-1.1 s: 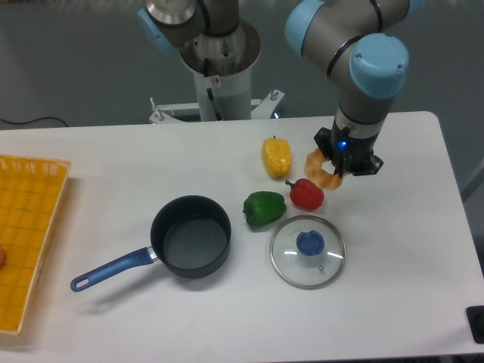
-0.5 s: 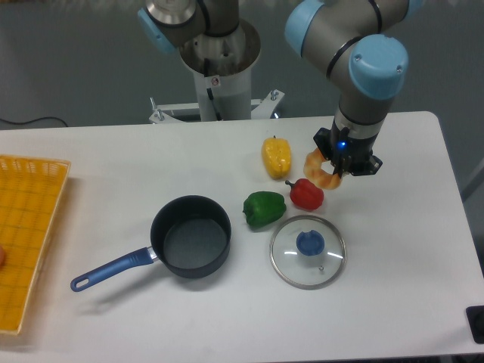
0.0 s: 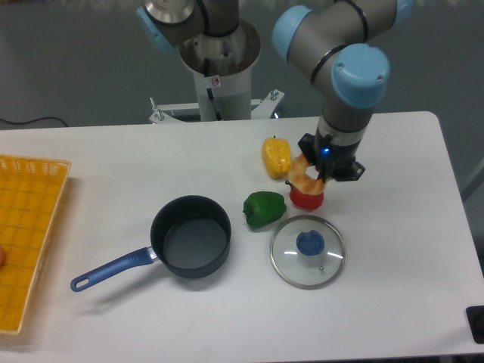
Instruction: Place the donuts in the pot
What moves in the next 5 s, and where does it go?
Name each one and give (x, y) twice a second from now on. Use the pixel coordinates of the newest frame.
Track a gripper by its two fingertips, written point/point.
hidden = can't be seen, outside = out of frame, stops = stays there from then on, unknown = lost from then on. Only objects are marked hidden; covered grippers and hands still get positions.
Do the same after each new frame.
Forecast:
golden donut: (306, 175) (282, 187) (254, 203) (219, 220) (194, 235) (188, 239) (194, 241) (201, 243) (205, 248) (209, 249) (210, 249)
gripper: (323, 182)/(318, 179) (297, 194)/(292, 191) (270, 210)/(265, 207) (237, 222)/(231, 220) (206, 241)/(201, 239) (203, 243)/(197, 241) (214, 247)/(192, 237) (217, 247)/(189, 235) (216, 248)/(186, 234) (216, 248)/(186, 234) (226, 244)/(190, 228)

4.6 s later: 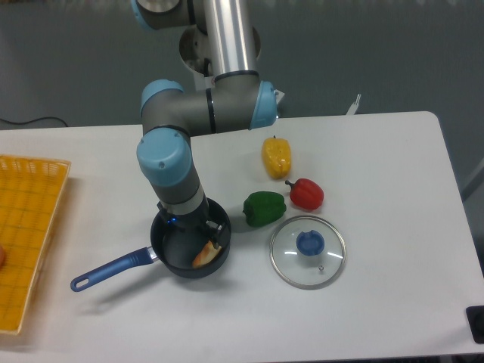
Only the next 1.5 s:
gripper: (216, 248)/(186, 233) (229, 244)/(192, 228) (268, 233)/(231, 215) (315, 208)/(279, 187)

